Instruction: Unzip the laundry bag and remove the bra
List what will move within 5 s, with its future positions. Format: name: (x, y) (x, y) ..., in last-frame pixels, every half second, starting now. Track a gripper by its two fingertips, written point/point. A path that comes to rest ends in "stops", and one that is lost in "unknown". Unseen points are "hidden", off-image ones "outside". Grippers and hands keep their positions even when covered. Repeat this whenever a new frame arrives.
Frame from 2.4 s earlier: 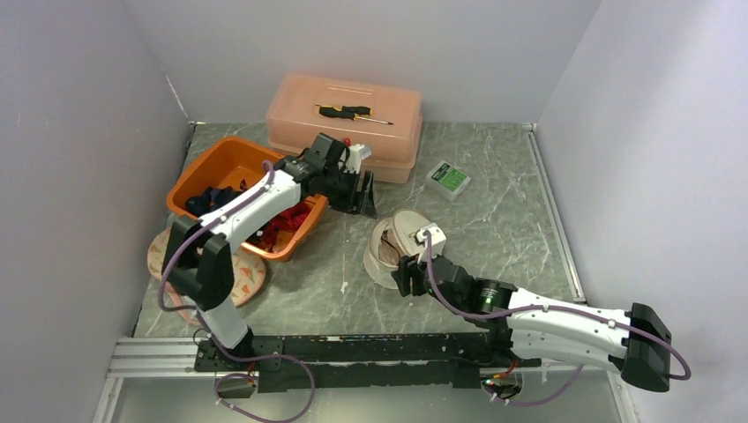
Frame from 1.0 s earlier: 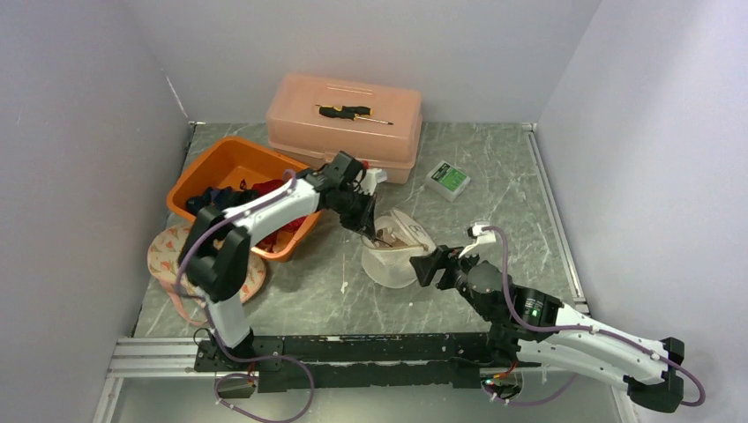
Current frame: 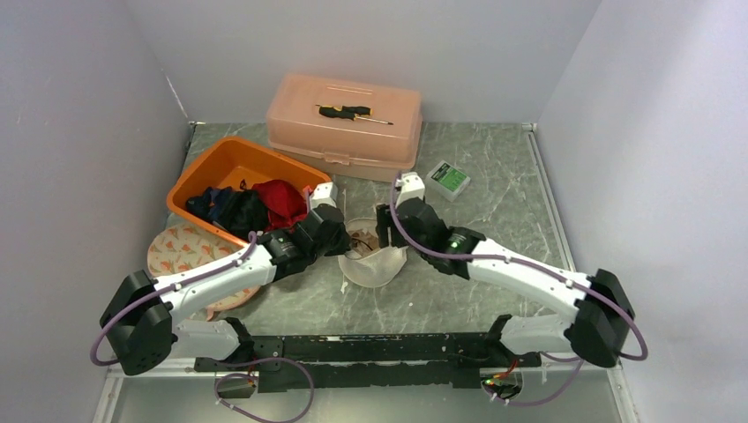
white mesh laundry bag: (373, 254) (371, 254) (366, 253) (367, 251) (368, 252) (370, 248) (371, 232) (361, 218) (389, 214) (395, 232) (371, 222)
beige lace bra: (366, 244) (364, 244) (364, 246) (363, 248) (363, 248) (363, 246) (361, 233) (346, 216) (388, 208) (374, 236) (360, 230)
robot's left gripper: (349, 238)/(349, 238) (345, 241)/(345, 241) (328, 240)/(356, 238) (333, 215)/(359, 224) (343, 214)/(363, 228) (359, 222)/(359, 222) (347, 177)/(347, 177) (351, 184)/(351, 184) (375, 153)/(375, 153) (359, 226)/(359, 226) (337, 229)/(337, 229)
robot's right gripper: (378, 228)/(402, 222) (380, 231)/(388, 228) (388, 226)/(389, 225) (392, 241)/(393, 241) (392, 242)/(393, 241) (394, 243)/(395, 243) (408, 242)/(427, 230) (408, 230)/(438, 224) (432, 222)/(461, 219) (441, 226)/(469, 223) (403, 256)/(431, 254)

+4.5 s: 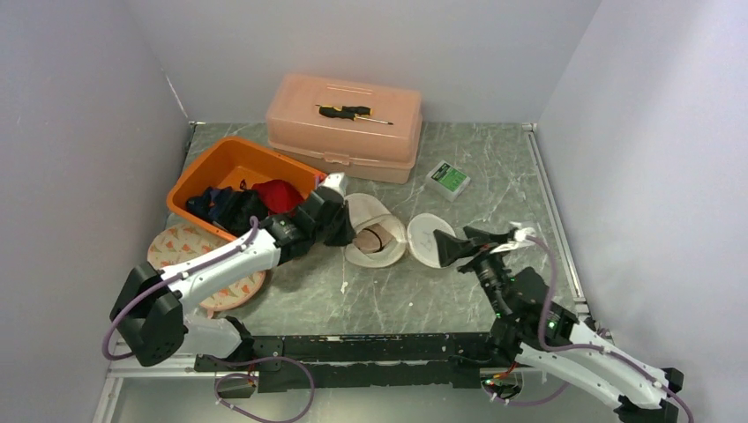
white mesh laundry bag: (395, 234) (371, 222) (369, 222) (368, 223) (373, 231) (377, 239) (382, 247) (386, 255) stops
beige lace bra: (373, 238) (359, 230) (356, 231) (358, 232) (367, 236) (376, 240) (381, 247) (383, 254) (381, 256) stops
robot's left gripper: (355, 233)/(355, 233) (336, 230)/(336, 230) (330, 235)/(330, 235) (328, 236)/(328, 236) (328, 236)/(328, 236) (342, 215)/(342, 215) (343, 228)/(343, 228) (349, 245)/(349, 245) (355, 251)/(355, 251) (354, 264)/(355, 264) (358, 268)/(358, 268)
robot's right gripper: (436, 229)/(465, 226) (402, 256)/(429, 255) (392, 227)/(416, 230) (374, 216)/(395, 215) (386, 211)/(387, 211) (406, 217)/(407, 216) (417, 237)/(418, 237) (413, 254)/(431, 249) (391, 247)/(405, 240) (392, 277)/(409, 268) (387, 264)/(410, 254)

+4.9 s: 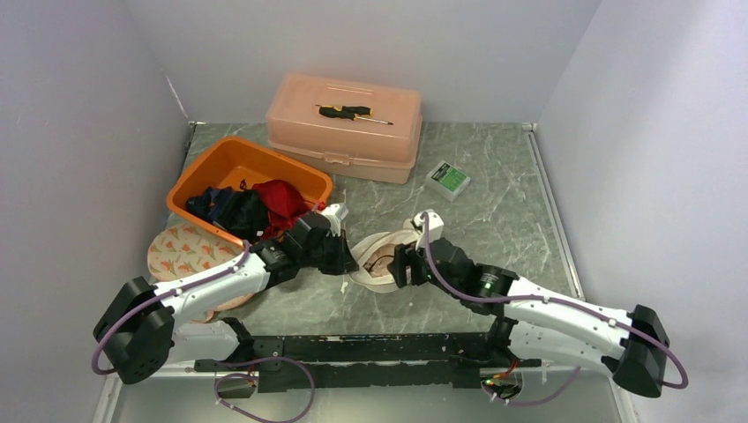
white mesh laundry bag: (385, 258) (387, 260) (391, 259) (390, 259) (390, 258) (390, 259) (390, 261) (387, 268) (390, 275) (394, 281) (392, 286)
beige lace bra: (385, 261) (386, 264) (392, 265) (392, 265) (392, 263) (390, 262) (389, 260) (386, 260) (389, 251) (392, 241) (393, 240)
robot's left gripper: (358, 267)/(358, 267) (361, 273)/(361, 273) (367, 276)/(367, 276) (368, 276)/(368, 276) (368, 276)/(368, 276) (370, 274)/(370, 274) (365, 275)/(365, 275) (368, 244)/(368, 244) (357, 260)/(357, 260) (361, 261)/(361, 261) (357, 250)/(357, 250)
robot's right gripper: (389, 265)/(411, 255) (389, 264)/(415, 258) (397, 259)/(424, 259) (394, 257)/(415, 257) (393, 254)/(410, 253) (397, 257)/(407, 257) (395, 250)/(396, 250) (389, 264)/(390, 263) (395, 250)/(396, 249) (408, 241)/(408, 241) (413, 224)/(413, 223)

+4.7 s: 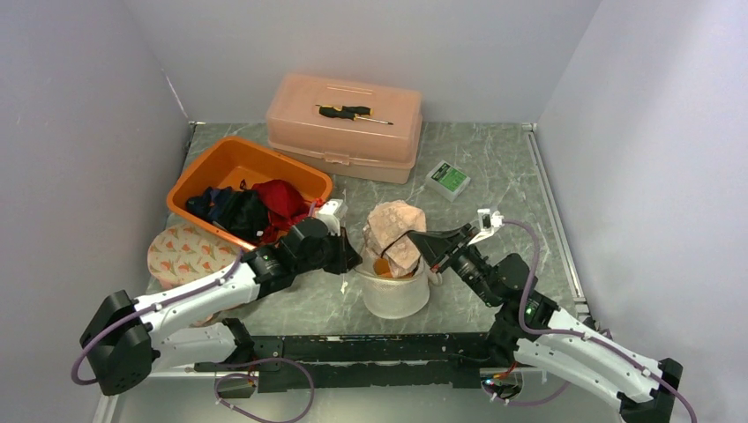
beige lace bra: (394, 236) (391, 244) (389, 253) (387, 265) (386, 277) (385, 278) (383, 281) (378, 263) (366, 232) (335, 181) (248, 157)
orange bra with black straps: (390, 270) (388, 280) (386, 288) (385, 294) (385, 299) stops
robot's left gripper: (361, 259)/(361, 259) (354, 249)/(354, 249) (334, 254)/(354, 258) (360, 224)/(379, 246) (368, 237)/(374, 254) (384, 261)/(388, 271) (388, 270)/(388, 270) (382, 252)/(383, 252) (367, 217)/(367, 217) (330, 167)/(330, 167) (227, 146)/(227, 146)
robot's right gripper: (411, 231)/(411, 231) (412, 225)/(413, 225) (405, 252)/(405, 251) (404, 260)/(404, 259) (402, 267)/(403, 266) (399, 269)/(399, 269) (393, 279)/(408, 261) (405, 277)/(423, 253) (406, 273)/(424, 255) (409, 265)/(431, 256) (405, 265)/(430, 256)

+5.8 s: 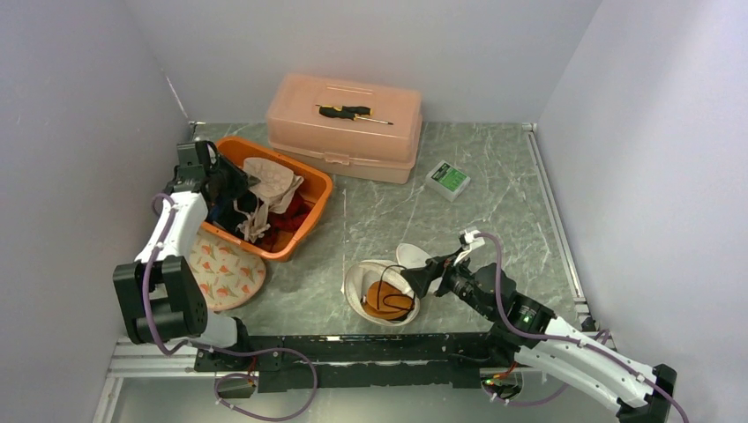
white mesh laundry bag: (387, 287) (387, 287) (387, 287) (387, 287) (387, 287) (387, 287) (389, 286) (391, 275) (391, 257) (393, 255) (399, 255)
beige lace bra: (269, 193) (269, 208) stops
orange bra with black straps: (388, 299) (388, 299) (388, 299) (388, 299) (388, 299) (388, 299) (389, 298) (389, 287) (386, 265) stops
robot's left gripper: (257, 181)/(257, 181) (254, 204)/(259, 198) (238, 185)/(250, 175) (281, 207)/(286, 204) (332, 226)/(355, 226) (342, 272)/(363, 274) (358, 276)/(364, 276) (373, 249)/(373, 249) (371, 241)/(371, 241) (370, 230)/(370, 230) (370, 231)/(370, 231)
robot's right gripper: (402, 270)/(426, 260) (399, 271)/(423, 260) (401, 268)/(426, 256) (403, 269)/(428, 257) (405, 260)/(431, 250) (391, 272)/(413, 263) (395, 276)/(400, 274) (399, 255)/(400, 255) (399, 254)/(417, 246) (378, 274)/(397, 257) (376, 275)/(393, 256)

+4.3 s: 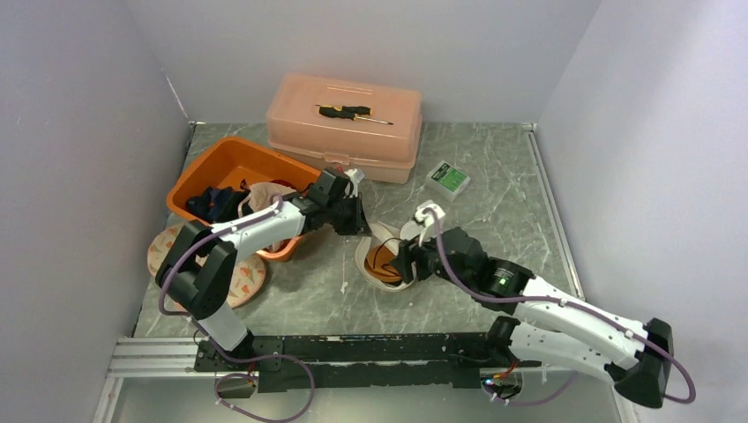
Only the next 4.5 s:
orange bra with black straps: (385, 263) (383, 261) (382, 261) (381, 259) (383, 254) (388, 241) (397, 235) (401, 231) (393, 227) (391, 222)
robot's left gripper: (370, 233)/(370, 233) (369, 231)/(369, 231) (370, 232)/(370, 232) (370, 235)/(370, 235) (369, 237)/(369, 237) (368, 238)/(368, 238) (356, 229)/(369, 227) (334, 212)/(360, 199) (345, 207)/(369, 188) (364, 229)/(390, 214)
robot's right gripper: (390, 261)/(409, 248) (377, 275)/(396, 256) (375, 277)/(389, 260) (383, 269)/(385, 268) (386, 259)/(386, 258) (392, 244)/(393, 244) (405, 235)/(405, 234) (409, 235)/(409, 234) (395, 241)/(395, 240) (387, 240)/(388, 239)

